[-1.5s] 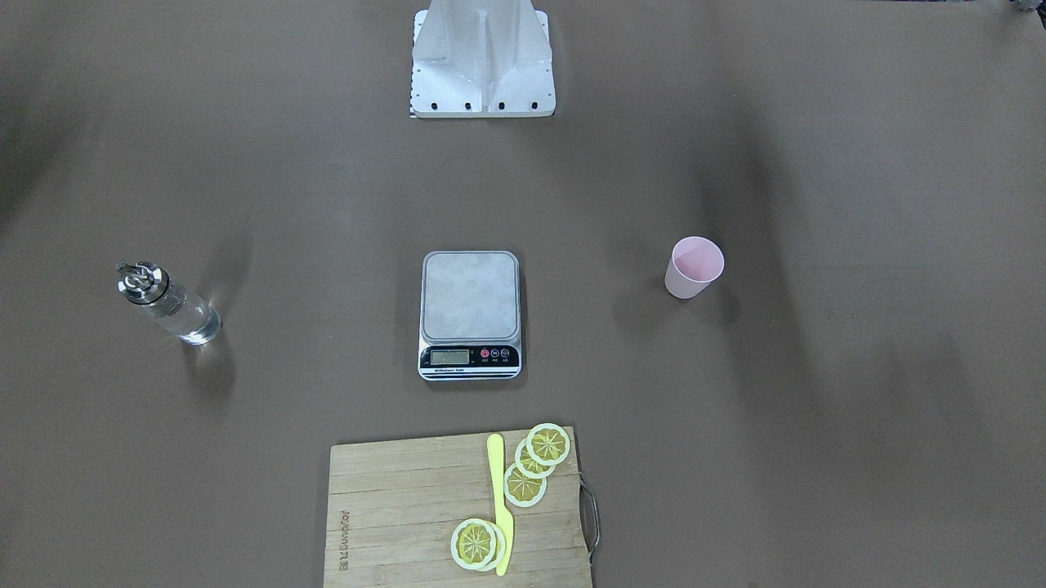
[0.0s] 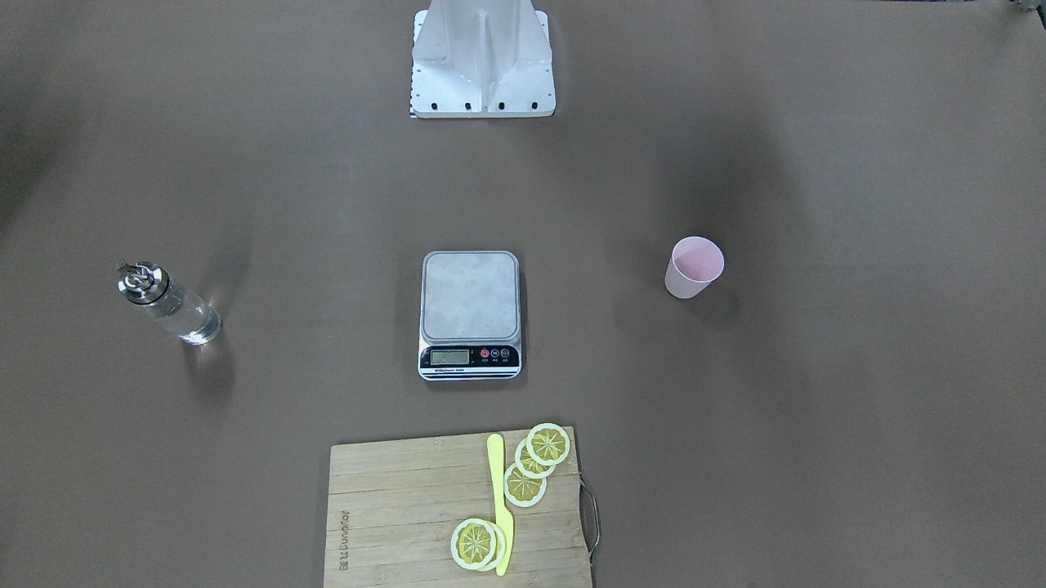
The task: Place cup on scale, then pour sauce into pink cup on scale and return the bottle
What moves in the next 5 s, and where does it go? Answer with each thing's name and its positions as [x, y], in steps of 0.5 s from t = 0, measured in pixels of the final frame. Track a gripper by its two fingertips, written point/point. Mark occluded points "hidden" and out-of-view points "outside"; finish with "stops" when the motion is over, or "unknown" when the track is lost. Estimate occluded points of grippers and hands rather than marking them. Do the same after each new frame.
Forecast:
robot's left gripper: outside [1042, 213]/[974, 218] [950, 222]/[885, 227] [845, 224]/[785, 224] [782, 239]/[726, 241] [769, 246]/[714, 250] [766, 248]/[712, 252] [752, 249]/[703, 253] [739, 248]/[697, 251] [727, 256]/[693, 258] [719, 258]/[698, 259]

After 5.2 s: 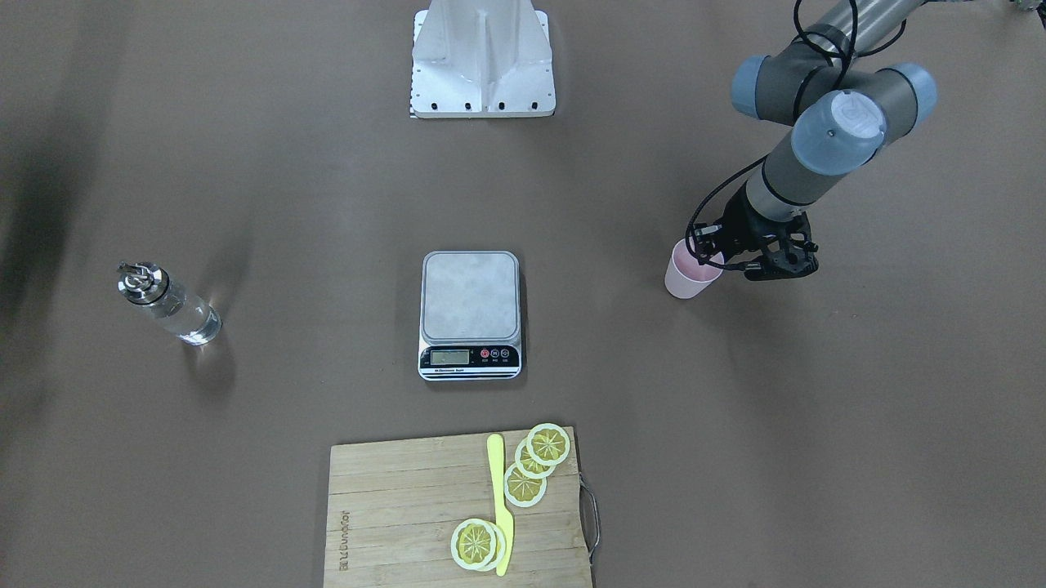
pink cup: [693, 268] [683, 262] [673, 256] [663, 250] [625, 249] [584, 249] [538, 253] [511, 260] [499, 269] [487, 278] [488, 279]
robot's left gripper: [719, 259]/[699, 260] [715, 260]/[704, 261] [705, 256]/[703, 256] [687, 244]/[685, 245] [654, 240]/[652, 240] [608, 244]/[606, 244] [564, 249]/[562, 249] [534, 256]/[532, 256] [513, 266]/[511, 266] stops
robot's right gripper: outside outside [32, 299]/outside [89, 287]/[39, 343] [129, 273]/[86, 329] [144, 269]/[104, 325] [154, 274]/[113, 330] [166, 280]/[126, 335] [185, 280]/[146, 334] [198, 277]/[161, 330] [202, 287]/[175, 325]

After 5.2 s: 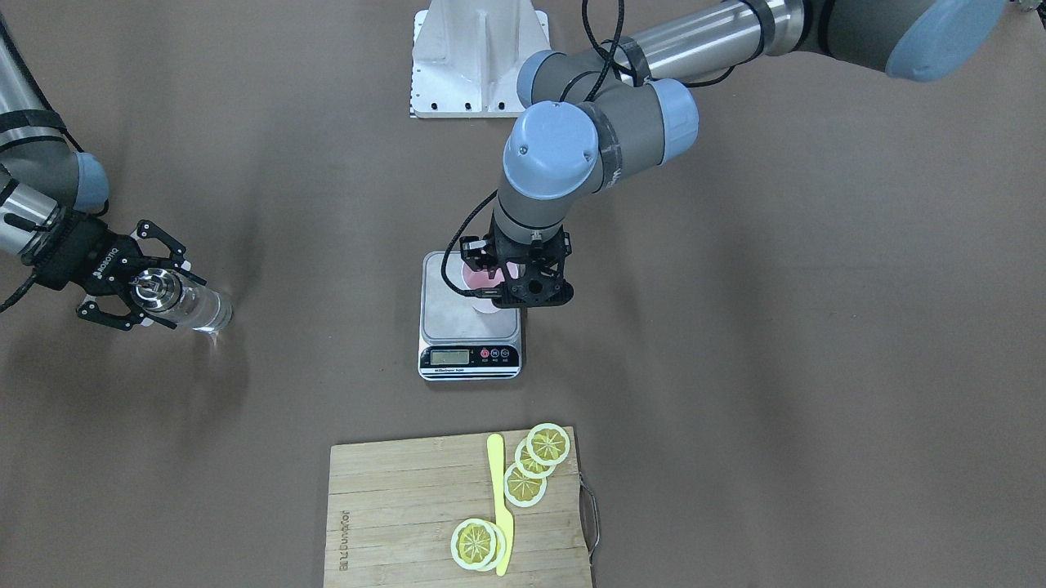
glass bottle with metal spout: [183, 302] [191, 300] [200, 305] [215, 321] [246, 326] [284, 325] [336, 303] [348, 286] [357, 274] [361, 269] [363, 266]
robot's left gripper: [518, 270]/[496, 270] [521, 265]/[486, 265] [526, 262]/[491, 262] [586, 256]/[550, 256] [755, 260]/[716, 261] [925, 260]/[872, 262] [1018, 245]/[958, 246] outside/[999, 227] outside/[1012, 217] outside/[1039, 208] outside
robot's right gripper: [202, 287]/[176, 325] [206, 284]/[179, 322] [221, 289]/[192, 329] [236, 309]/[205, 350] [270, 305]/[237, 347] [306, 317]/[271, 358] [358, 291]/[331, 333] [370, 269]/[345, 310] [371, 267]/[343, 306] [373, 260]/[344, 295] [377, 254]/[349, 286]

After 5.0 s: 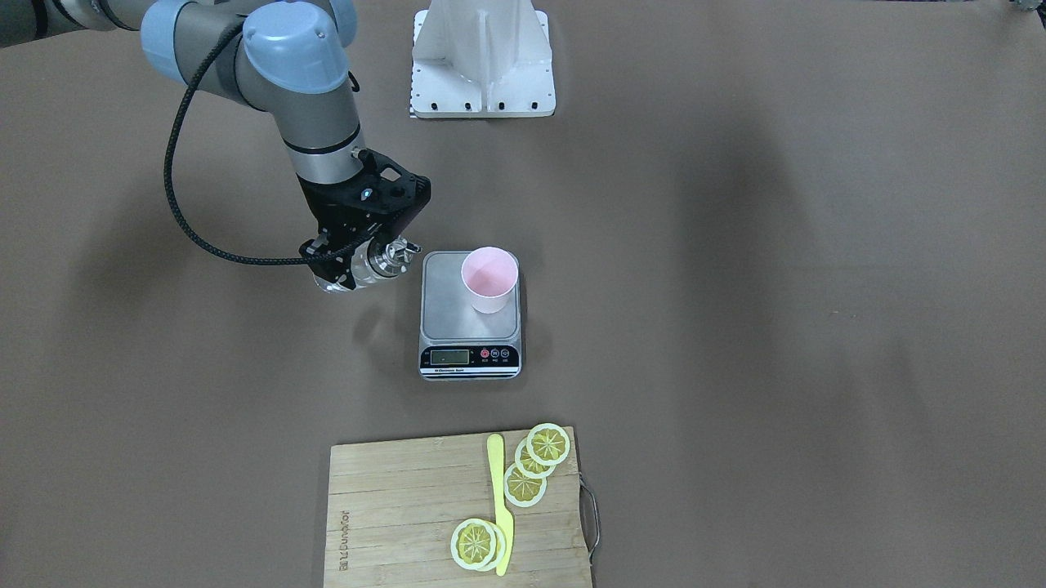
glass bottle with metal spout: [363, 266] [380, 270] [397, 274] [388, 262] [379, 249] [369, 243] [370, 250] [376, 260] [379, 264] [384, 267] [387, 269]
robot's right gripper: [379, 254]/[351, 286] [403, 261]/[376, 292] [410, 265]/[383, 295] [405, 255]/[379, 284] [391, 238]/[366, 265] [380, 234]/[356, 260] [373, 242]/[348, 268] [386, 251]/[360, 277] [389, 256]/[364, 282] [393, 260]/[367, 286] [395, 262]/[370, 288]

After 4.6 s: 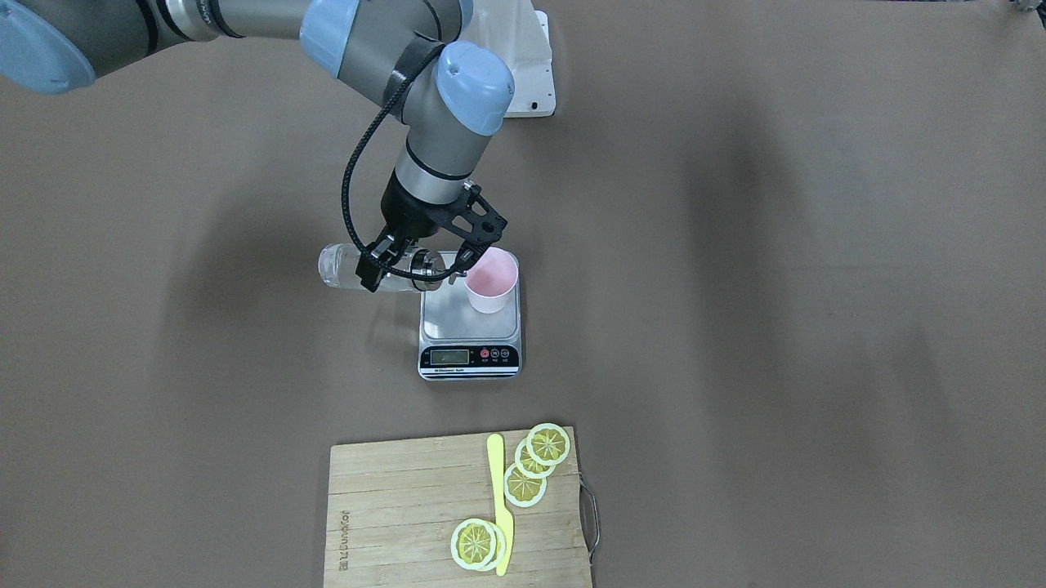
glass bottle with metal spout: [386, 268] [387, 269] [389, 270] [391, 269] [392, 260] [394, 250] [392, 242] [383, 238] stops
robot's right gripper: [394, 261]/[369, 287] [396, 262]/[371, 288] [402, 266]/[376, 292] [398, 263]/[373, 288] [402, 253]/[379, 277] [408, 240]/[387, 264] [398, 236]/[377, 260] [389, 233]/[368, 256] stops

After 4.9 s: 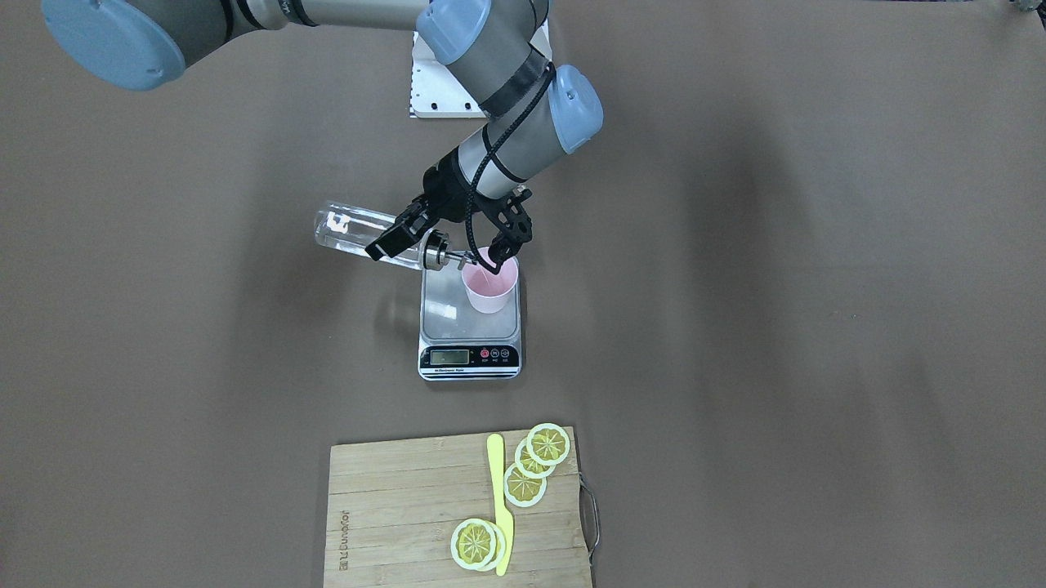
glass bottle with metal spout: [384, 238] [385, 237] [386, 236] [385, 242] [384, 250] [366, 256] [344, 261] [311, 264] [248, 263] [191, 263] [140, 263]
robot's right gripper: [391, 232]/[371, 255] [390, 231]/[371, 254] [391, 230]/[371, 253] [395, 233]/[374, 256] [395, 244]/[372, 267] [386, 253]/[360, 276] [374, 257]/[342, 282] [328, 254]/[292, 283] [266, 251]/[228, 283] [210, 256]/[173, 291] [163, 252]/[126, 290]

